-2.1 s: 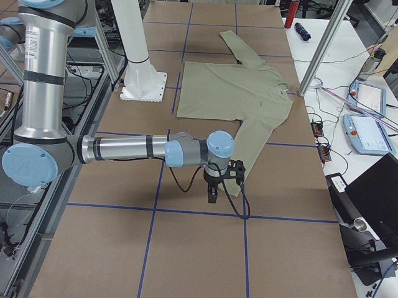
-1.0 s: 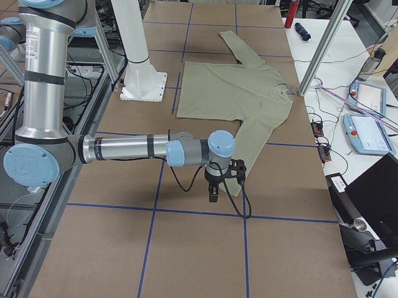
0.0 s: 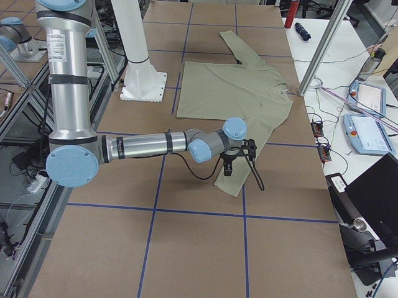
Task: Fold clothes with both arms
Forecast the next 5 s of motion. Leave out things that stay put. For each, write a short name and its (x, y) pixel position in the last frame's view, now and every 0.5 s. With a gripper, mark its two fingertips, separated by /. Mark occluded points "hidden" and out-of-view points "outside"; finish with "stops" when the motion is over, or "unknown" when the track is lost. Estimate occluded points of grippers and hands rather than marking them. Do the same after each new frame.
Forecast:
robot's right gripper: (225, 155)/(226, 173) (232, 173)/(229, 190) (234, 186)/(230, 202) (238, 184)/(235, 199) (237, 186)/(234, 201) (236, 190)/(235, 198) (238, 189)/(238, 189) (244, 162)/(243, 163) (254, 115)/(254, 116) (252, 74)/(252, 75) (242, 60)/(242, 60)

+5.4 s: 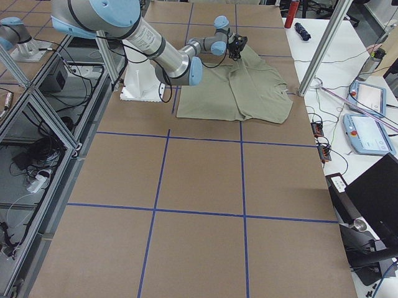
robot's left gripper: outside outside (234, 13)/(233, 16) (235, 24)/(235, 28) (235, 26)/(235, 29) (234, 27)/(234, 31) (232, 29)/(231, 32) (230, 30)/(229, 33) (229, 32)/(229, 32) (230, 30)/(230, 30) (238, 39)/(238, 39)
robot's right gripper: (239, 58)/(239, 58) (240, 48)/(236, 55) (238, 52)/(231, 64) (235, 68)/(229, 81) (234, 74)/(228, 87) (234, 73)/(228, 87) (234, 73)/(228, 86) (234, 72)/(228, 86) (233, 73)/(227, 86) (232, 75)/(226, 89) (233, 95)/(227, 110)

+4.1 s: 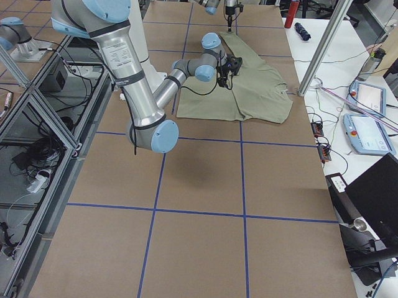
robot's left gripper: (229, 32)/(229, 32) (232, 30)/(232, 30) (240, 47)/(240, 47) (243, 84)/(243, 84) (235, 100)/(237, 100) (226, 88)/(232, 87) (225, 63)/(228, 63) (222, 52)/(223, 52) stops
robot's right gripper: (233, 73)/(227, 87) (232, 79)/(226, 93) (233, 102)/(228, 117) (231, 118)/(226, 134) (232, 121)/(227, 137) (234, 110)/(227, 124) (215, 95)/(207, 107) (190, 90)/(181, 101) (179, 99)/(169, 108) (182, 105)/(172, 113) (183, 109)/(173, 117)

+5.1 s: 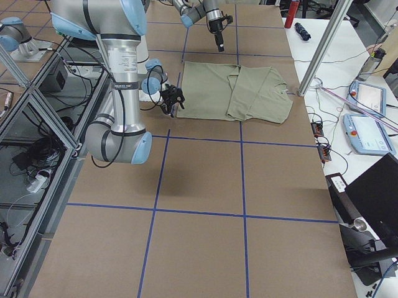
robot's left gripper: (221, 52)/(222, 52) (221, 52)/(223, 52) (221, 52)/(223, 52) (221, 52)/(223, 52) (221, 52)/(223, 52) (217, 54)/(220, 55) (201, 56)/(205, 60) (191, 58)/(195, 64) (188, 60)/(191, 66) (187, 63)/(189, 66) (187, 64)/(187, 64)
robot's right gripper: (183, 110)/(173, 117) (183, 111)/(174, 118) (185, 112)/(176, 119) (185, 112)/(177, 118) (181, 114)/(181, 114) (181, 108)/(180, 108) (181, 106)/(181, 106) stops

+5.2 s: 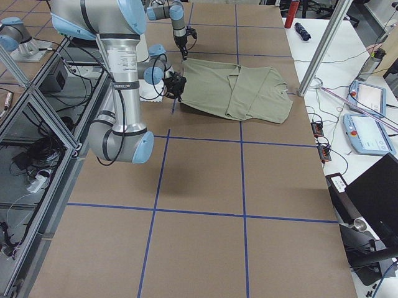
olive green long-sleeve shirt: (236, 91) (237, 91) (239, 91) (240, 92) (244, 92) stops
robot's left gripper: (185, 61)/(186, 61) (177, 49)/(177, 49) (190, 37)/(190, 37) (222, 40)/(222, 40) (246, 49)/(246, 49) (256, 56)/(256, 56) (258, 57)/(259, 57) stops
robot's right gripper: (181, 102)/(180, 102) (175, 93)/(175, 93) (188, 79)/(188, 79) (219, 85)/(219, 85) (252, 99)/(252, 99) (270, 109)/(270, 109) (274, 113)/(273, 114) (272, 113)/(271, 115) (269, 108)/(266, 114) (242, 104)/(236, 113) (232, 109)/(226, 119)

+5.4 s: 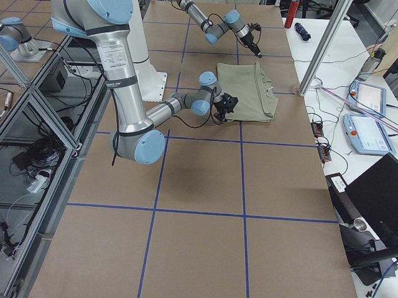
olive green long-sleeve shirt: (245, 92) (243, 93) (241, 94) (235, 97) (216, 103) (201, 108) (199, 108) (196, 108) stops
robot's left gripper: (258, 56)/(261, 57) (258, 56)/(261, 57) (258, 56)/(261, 58) (257, 56)/(260, 58) (251, 58)/(253, 59) (240, 64)/(242, 64) (219, 69)/(222, 68) (211, 72)/(215, 74) (209, 74)/(213, 76) stops
robot's right gripper: (232, 113)/(226, 121) (231, 116)/(227, 121) (225, 113)/(225, 113) (201, 112)/(201, 112) (170, 112)/(170, 112) (150, 106)/(150, 106) (155, 101)/(149, 107) (181, 97)/(170, 109) (184, 99)/(173, 110) stops

